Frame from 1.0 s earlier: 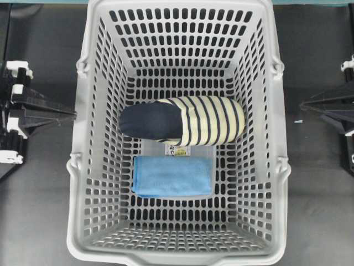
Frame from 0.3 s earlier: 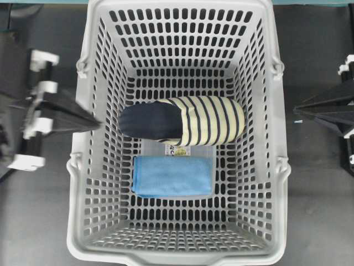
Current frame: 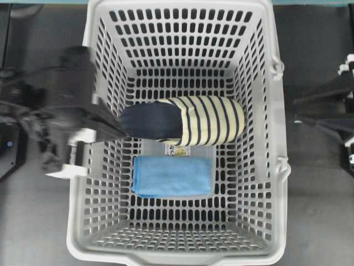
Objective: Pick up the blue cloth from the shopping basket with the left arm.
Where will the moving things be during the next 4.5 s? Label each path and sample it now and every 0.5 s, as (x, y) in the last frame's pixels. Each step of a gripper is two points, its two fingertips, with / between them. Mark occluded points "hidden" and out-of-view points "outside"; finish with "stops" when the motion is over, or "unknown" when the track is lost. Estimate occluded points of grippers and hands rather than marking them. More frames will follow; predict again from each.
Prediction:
robot's left gripper: (144, 132)/(144, 136) (185, 132)/(182, 176) (201, 157)/(199, 196) (189, 165)/(187, 192) (205, 172)/(204, 182) (193, 163)/(192, 175) stops
robot's right gripper: (311, 117)/(309, 90) (312, 128)/(308, 79) stops

